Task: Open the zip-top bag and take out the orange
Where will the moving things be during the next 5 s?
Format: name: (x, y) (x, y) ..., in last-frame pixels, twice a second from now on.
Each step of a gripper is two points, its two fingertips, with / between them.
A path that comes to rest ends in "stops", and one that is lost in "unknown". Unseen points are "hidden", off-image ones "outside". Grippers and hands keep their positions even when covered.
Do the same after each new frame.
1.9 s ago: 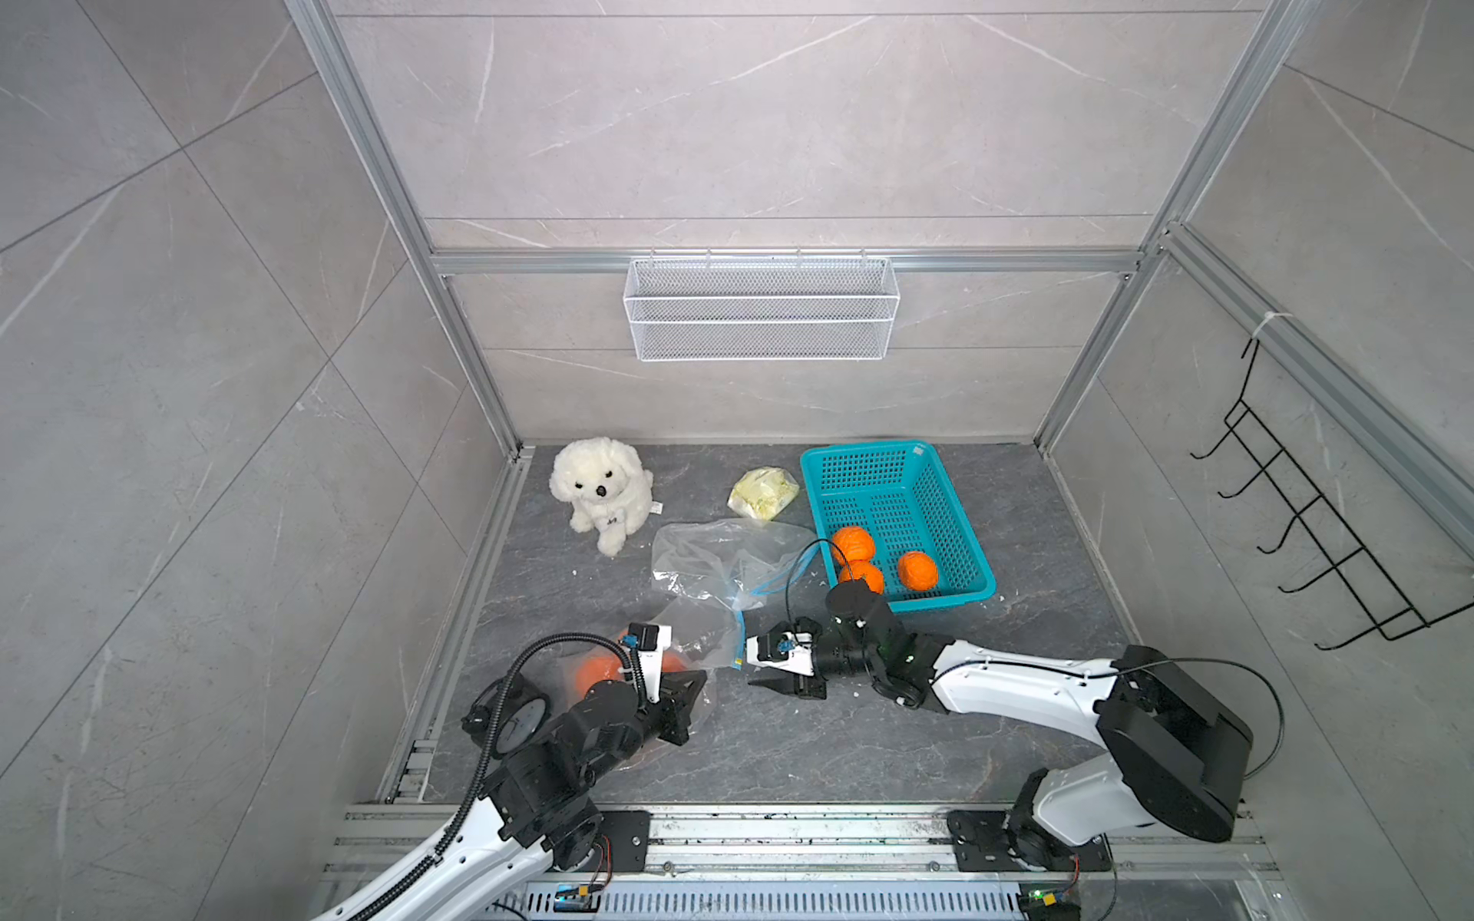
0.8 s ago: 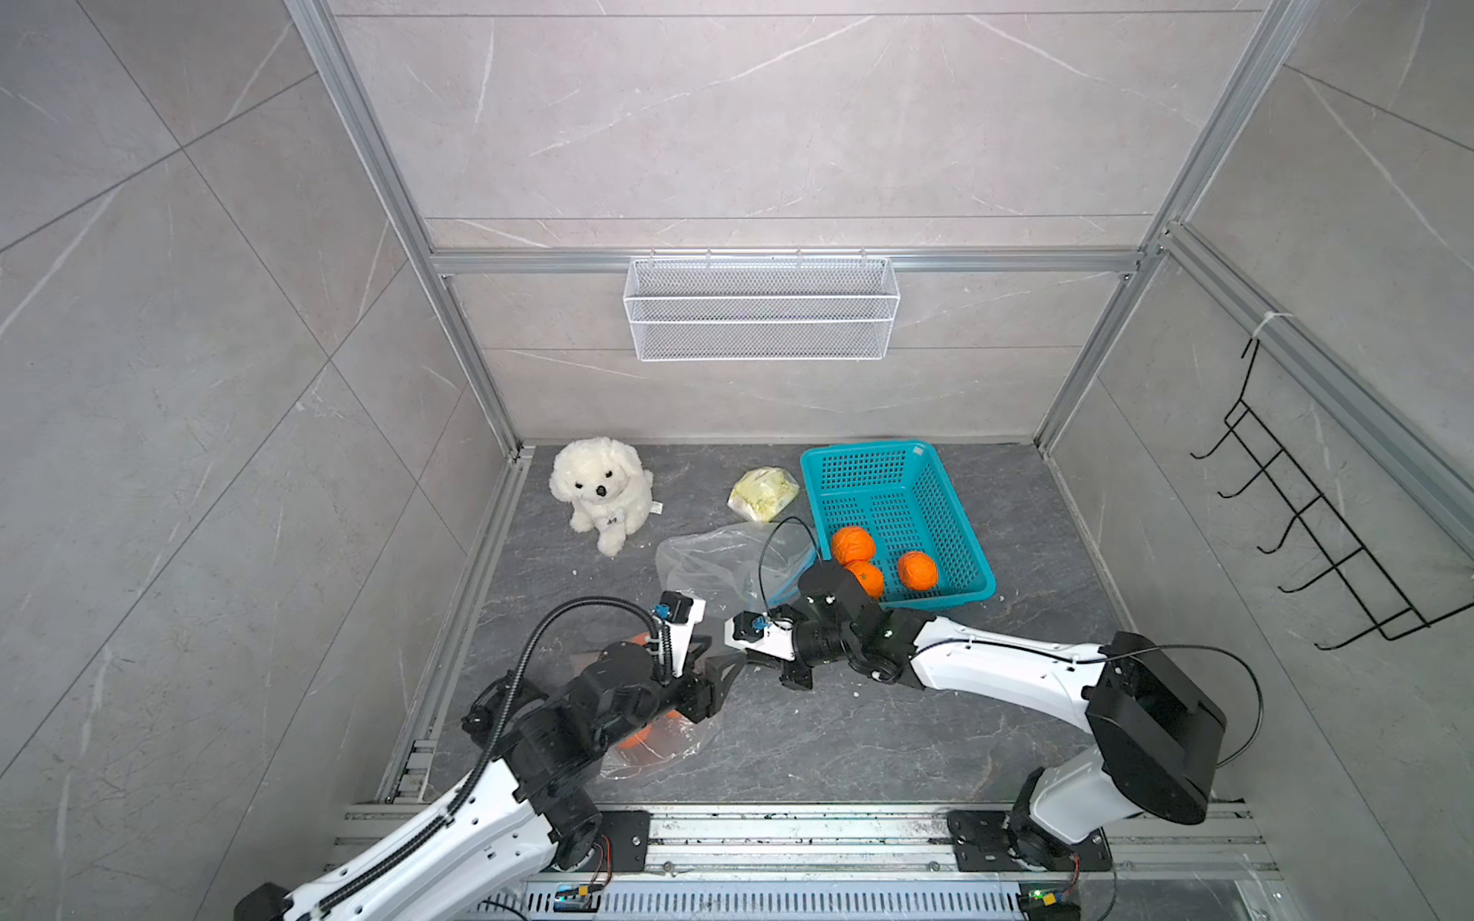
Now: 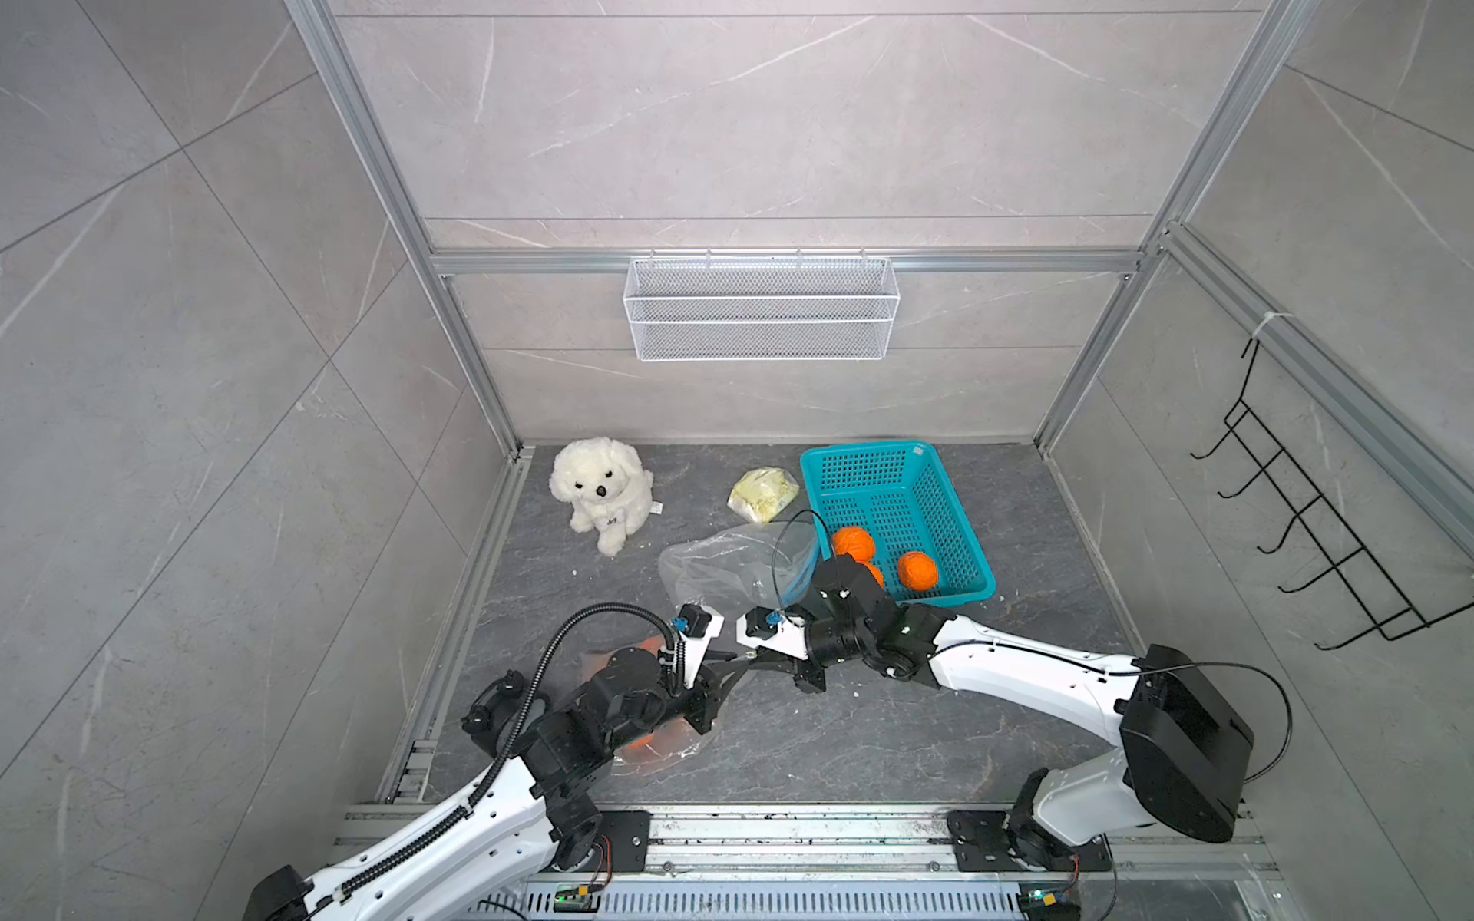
clear zip-top bag with blue seal: (654, 702) (658, 700) (659, 700) (659, 702) (654, 697) (664, 675) (690, 668) (693, 677) (689, 682) stops
orange: (668, 723) (673, 721) (675, 721) (673, 717) (667, 711) (661, 694) (691, 680) (701, 684) (698, 688) stops
orange: (654, 656) (656, 656) (656, 656) (658, 656) (660, 661) (664, 650) (679, 638) hidden hidden hidden hidden
orange: (638, 739) (640, 739) (640, 739) (642, 735) (634, 734) hidden (661, 686) (660, 697) stops
orange: (608, 672) (608, 672) (608, 672) hidden (603, 684) (624, 662) (646, 652) (647, 650) (645, 649) hidden hidden
robot's left gripper: (736, 657)/(746, 665) (742, 660)/(743, 661) (742, 660)/(743, 661) (746, 657)/(747, 658) (720, 658)/(721, 659) (670, 660)/(671, 660) (677, 657)/(687, 661) (701, 622)/(740, 633) (741, 614)/(762, 620) (745, 617)/(747, 617) (741, 622)/(742, 623)
robot's right gripper: (746, 665)/(746, 664) (748, 663)/(750, 635) (743, 647)/(743, 642) (745, 654)/(745, 650) (747, 644)/(747, 639) (764, 601)/(766, 597) (777, 578)/(778, 575) (783, 582)/(784, 578) (782, 591)/(783, 588) (780, 591)/(782, 588) (772, 640)/(790, 605)

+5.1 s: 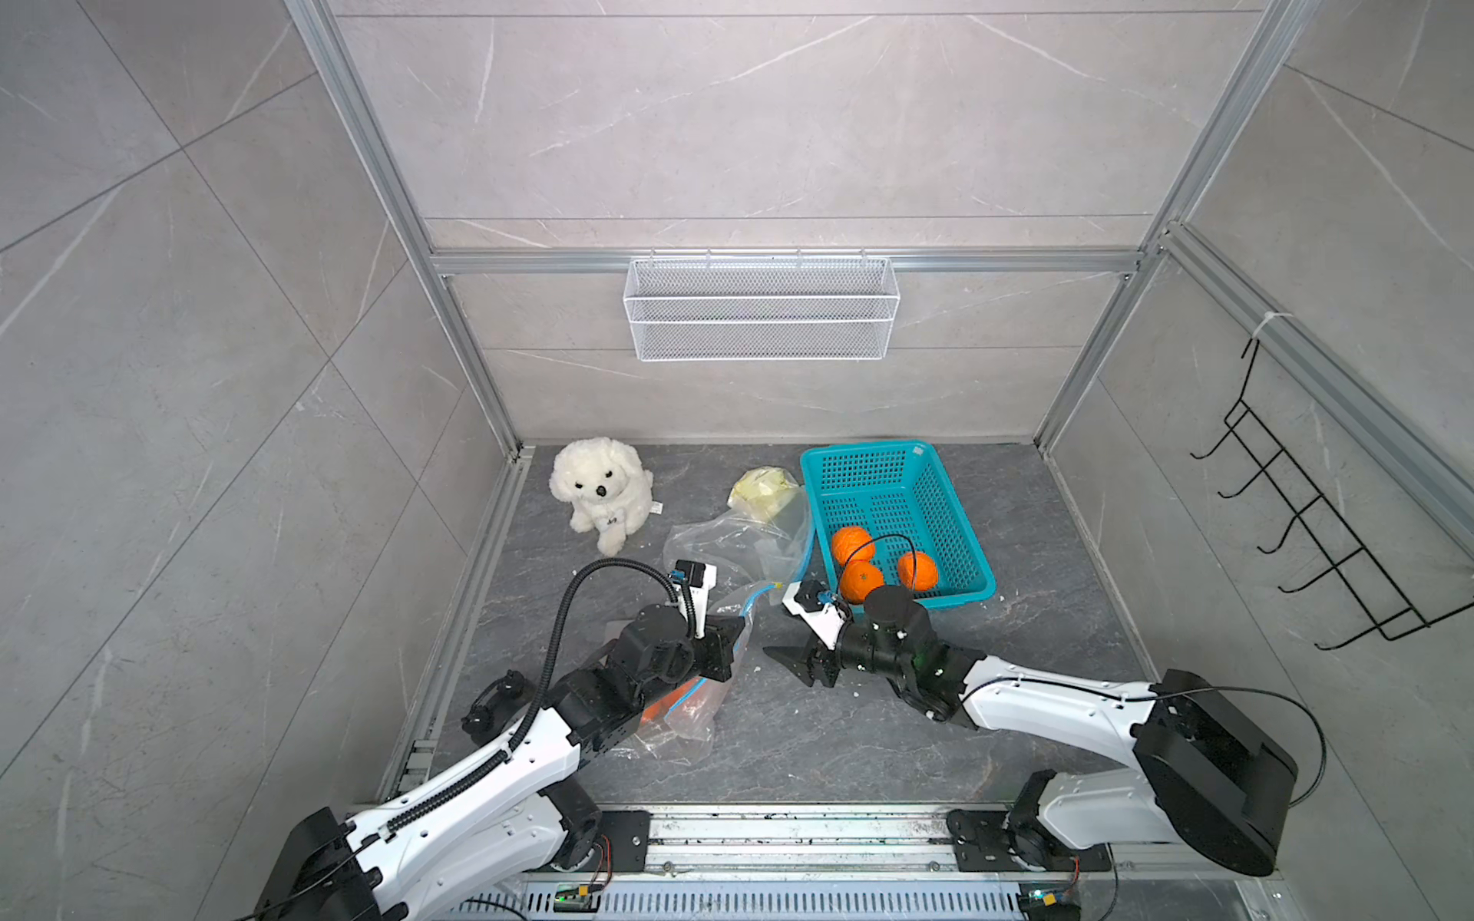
orange: (686, 693) (686, 698) (691, 699) (706, 698) (714, 695) (720, 691) (716, 687) (714, 690) (716, 698) (721, 714) (749, 711)
robot's left gripper: (741, 621)/(742, 621) (745, 625)/(746, 625) (733, 622)/(734, 623) (716, 626)/(717, 626) (738, 628)/(739, 628) (754, 622)/(755, 622) (713, 621)/(739, 623) (693, 663)/(694, 663) stops
robot's right gripper: (765, 649)/(783, 612) (740, 643)/(740, 642) (753, 645)/(753, 644) (796, 668)/(796, 667) (789, 663)/(822, 615) (758, 674)/(763, 663) (755, 667)/(761, 656) (750, 680)/(764, 653) (729, 709)/(742, 667) (698, 729)/(707, 686) (733, 717)/(747, 682)

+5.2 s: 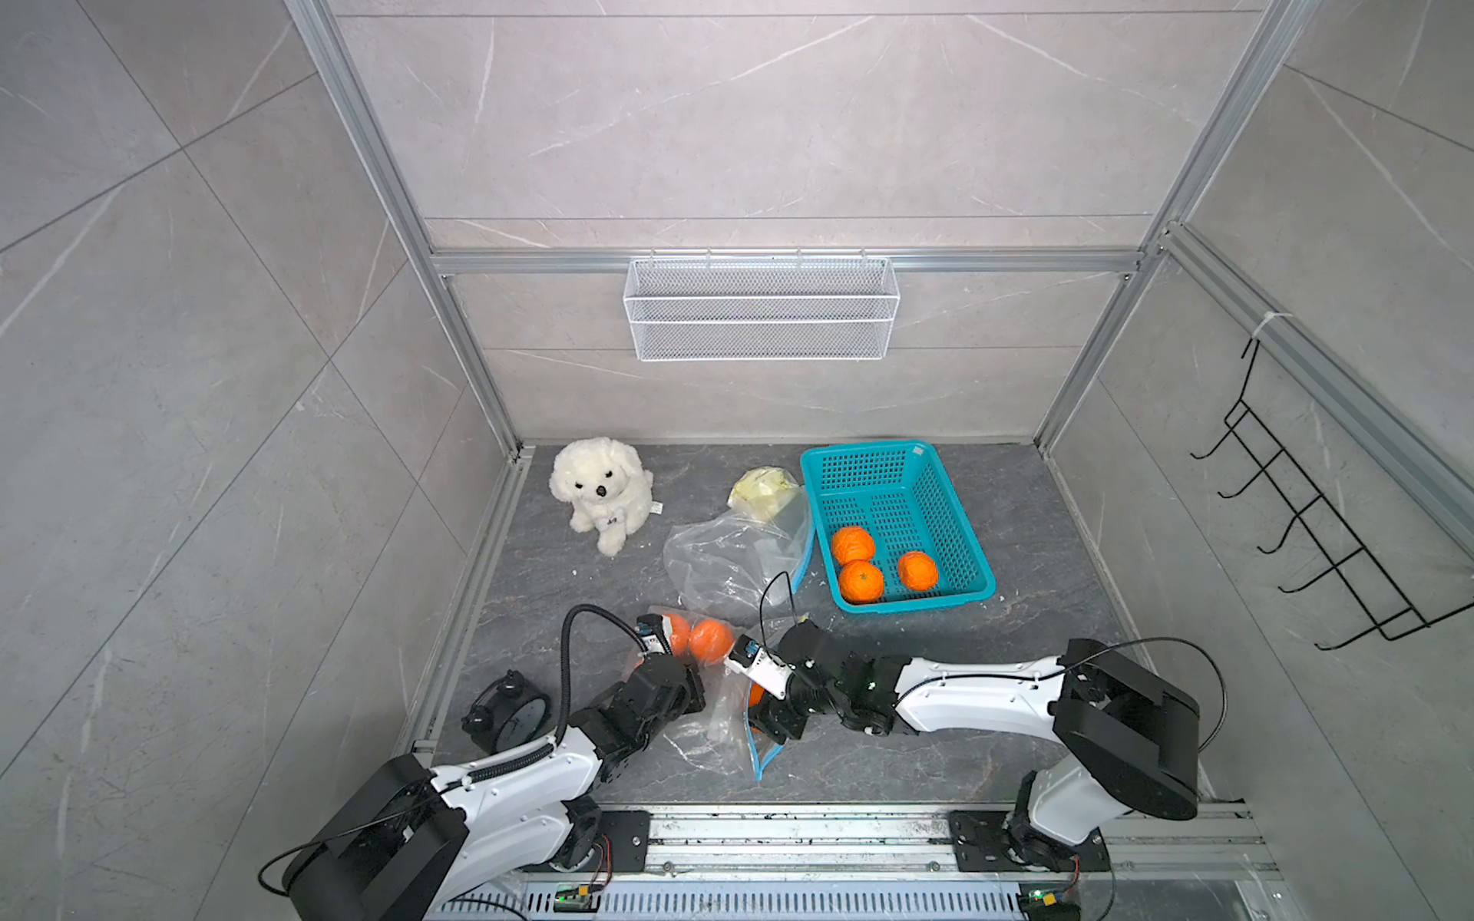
orange: (767, 705) (784, 709) (824, 672) (864, 617) (894, 522) (894, 524) (897, 534) stops
robot's left gripper: (691, 666)/(692, 666) (691, 666)/(692, 666) (691, 665)/(693, 665) (693, 649)/(695, 649) (700, 618)/(737, 616) (708, 626)/(747, 625) (759, 647)/(806, 663) (792, 673)/(796, 675) (797, 655)/(798, 655) (759, 615)/(784, 622) (669, 607)/(688, 603)
robot's right gripper: (741, 719)/(758, 679) (764, 713)/(782, 681) (784, 686)/(808, 657) (851, 605)/(885, 589) (877, 501)/(909, 500) (875, 514)/(905, 514) (878, 508)/(918, 508) (835, 578)/(863, 568) (784, 690)/(797, 679) (760, 673)/(775, 661) (757, 668)/(776, 653)

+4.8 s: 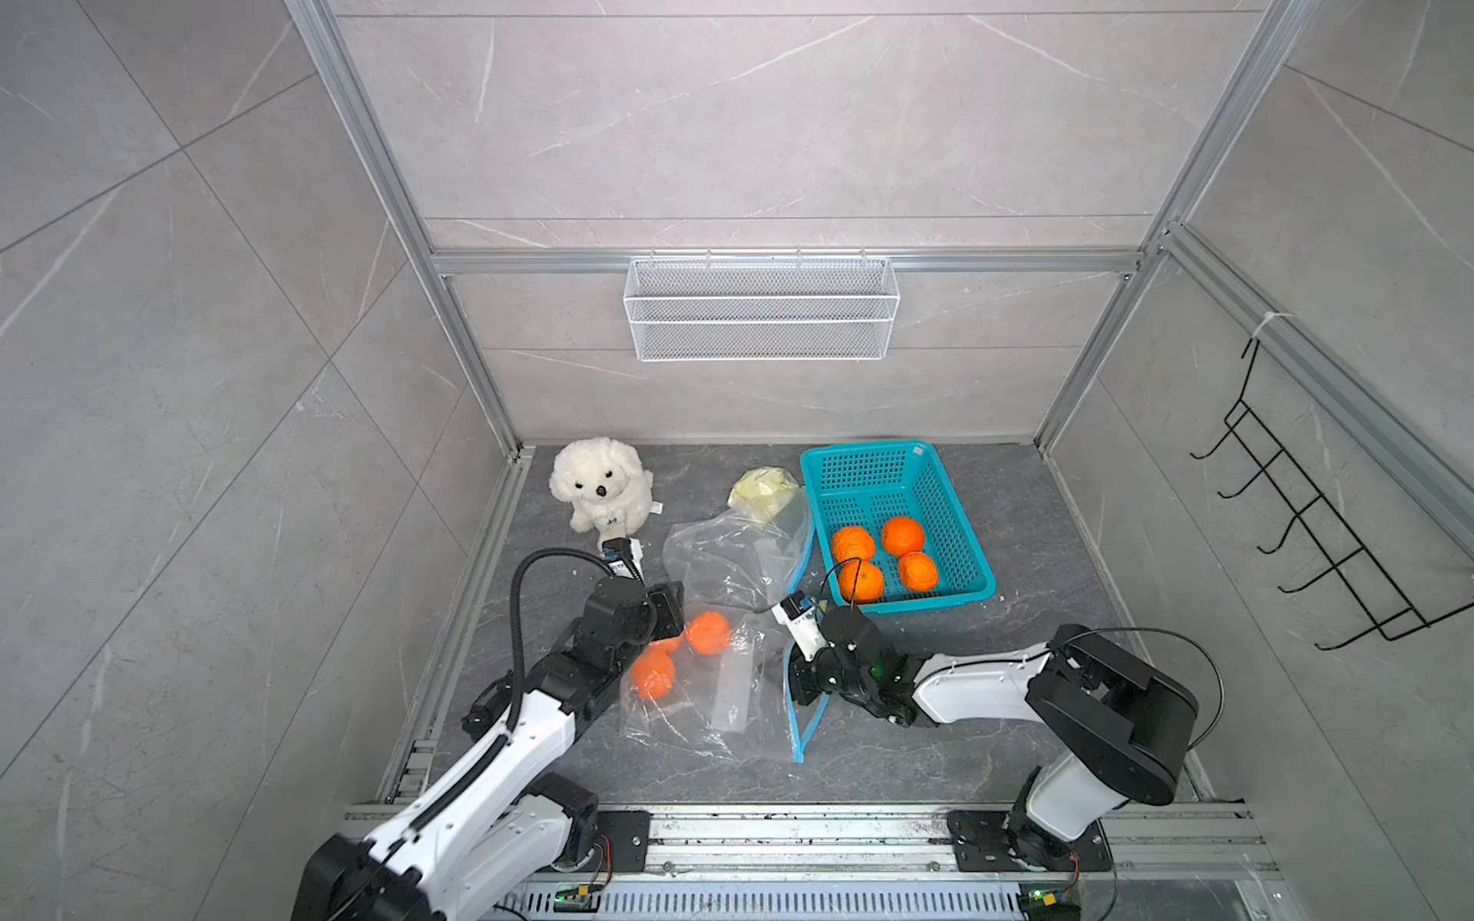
orange: (707, 631) (712, 631) (744, 635) (746, 635) (758, 650) (791, 674) (818, 682) (857, 624) (857, 490) hidden hidden
robot's left gripper: (661, 592)/(684, 587) (686, 600)/(694, 600) (724, 614)/(725, 614) (723, 613)/(724, 613) (724, 617)/(725, 617) (722, 613)/(723, 613) (707, 614)/(708, 614) (695, 589)/(698, 588) (711, 578)/(753, 575) (734, 597)/(777, 597) (743, 606)/(789, 609)
robot's right gripper: (759, 669)/(775, 657) (751, 670)/(771, 652) (744, 660)/(765, 640) (726, 656)/(754, 628) (753, 678)/(777, 652) (783, 701)/(807, 674) (805, 705)/(831, 682) (842, 643)/(878, 626) (842, 501)/(877, 497) (817, 482)/(848, 478) (818, 512)/(850, 507)

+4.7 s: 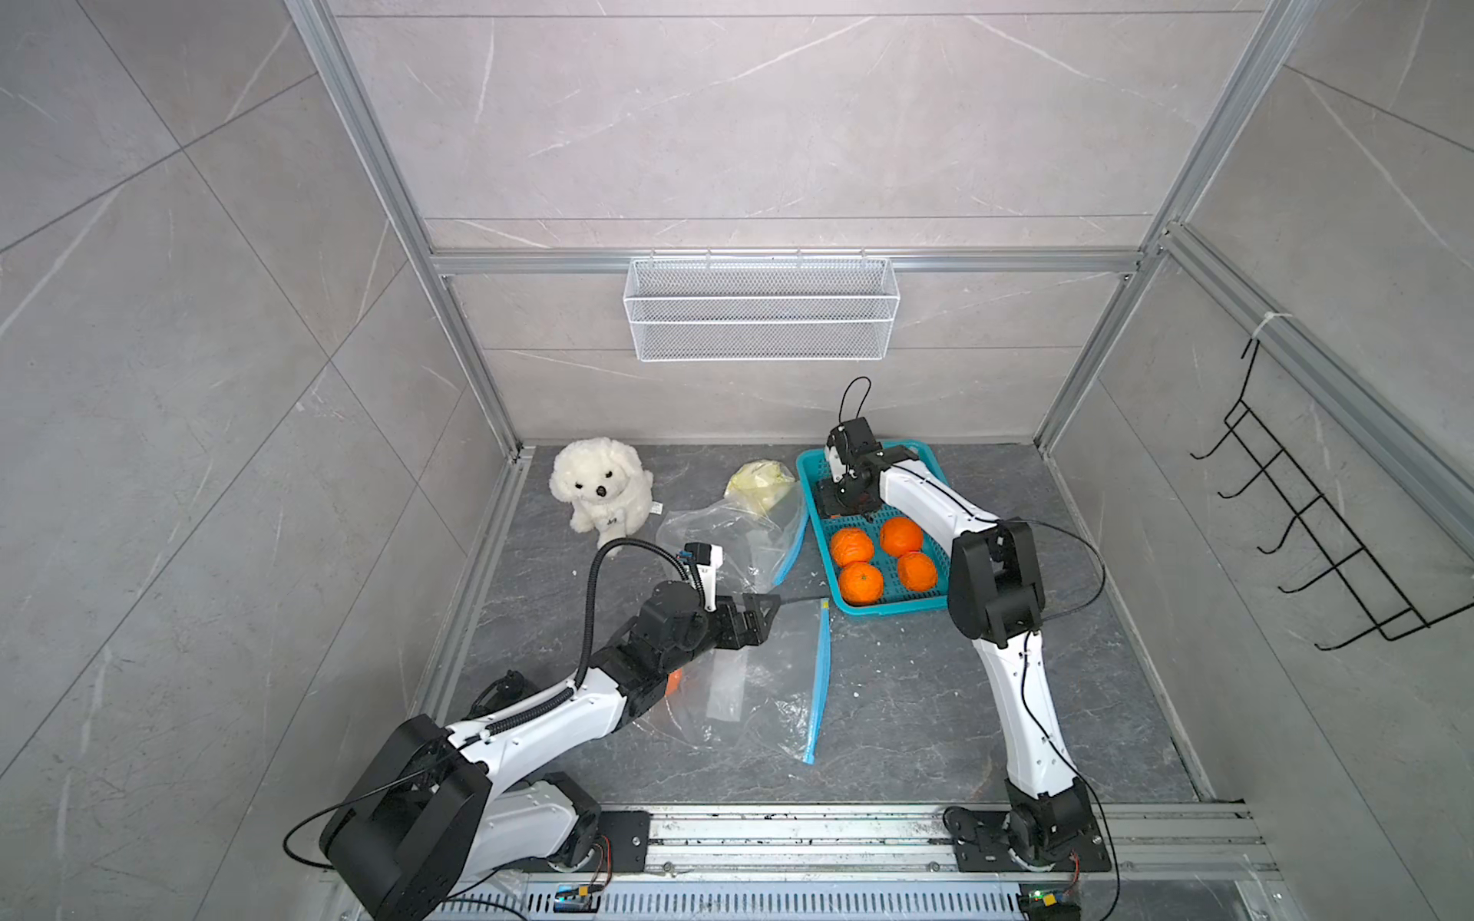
clear zip-top bag with blue seal: (728, 677) (726, 675) (725, 674) (723, 672) (728, 672) (721, 672) (721, 677) (732, 682) (742, 688) (753, 693) (758, 695)
orange: (659, 675) (659, 670) (659, 665) (659, 661) hidden hidden (663, 677) (683, 686) (703, 695) (723, 705) (735, 700)
orange: hidden hidden hidden (659, 619) (670, 624) (663, 617) hidden hidden hidden (703, 645) (716, 640)
robot's left gripper: (733, 599)/(778, 599) (766, 618)/(818, 633) (785, 654)/(819, 672) (798, 665)/(800, 666) (810, 647)/(811, 647) (784, 638)/(793, 641) (670, 617)/(700, 612) (640, 655)/(650, 652) (676, 662)/(677, 661) (696, 681)/(697, 681) (710, 676)/(711, 676)
robot's right gripper: (818, 507)/(849, 503) (824, 523)/(861, 519) (879, 549)/(915, 546) (828, 674)/(847, 662) (782, 682)/(796, 670) (768, 672)/(784, 660) (772, 673)/(789, 660) (769, 689)/(786, 674) (770, 685)/(784, 668) (771, 697)/(784, 679) (746, 728)/(761, 692)

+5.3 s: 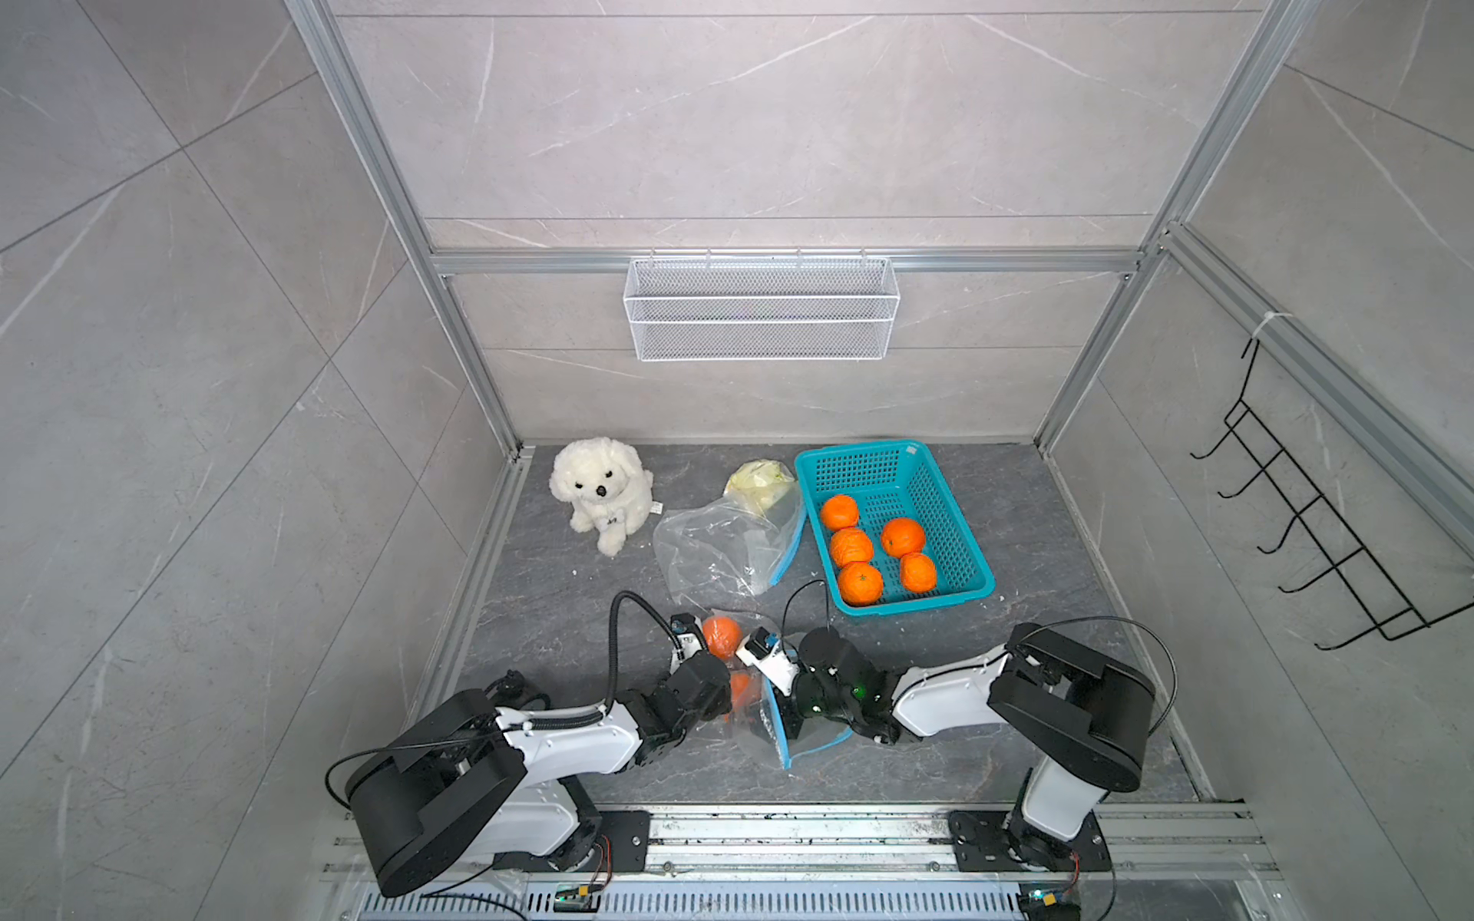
orange: (739, 688) (753, 702) (781, 686) (801, 688) (850, 629) (871, 495) (872, 502) stops
orange: (721, 635) (719, 638) (700, 633) (691, 635) (670, 629) (670, 629) hidden hidden hidden hidden (675, 629)
robot's left gripper: (714, 673)/(715, 673) (705, 670)/(706, 670) (688, 667)/(689, 666) (669, 668)/(670, 667) (653, 660)/(667, 654) (643, 645)/(692, 631) (648, 623)/(700, 612) (655, 614)/(707, 603) (649, 608)/(703, 598) (642, 603)/(680, 594) (653, 602)/(670, 598)
robot's right gripper: (730, 721)/(747, 685) (737, 724)/(754, 689) (764, 706)/(788, 674) (783, 707)/(808, 679) (829, 637)/(860, 621) (848, 487)/(881, 486) (852, 484)/(882, 485) (856, 505)/(891, 507) (860, 518)/(898, 518) (809, 662)/(824, 650) (798, 685)/(812, 672)

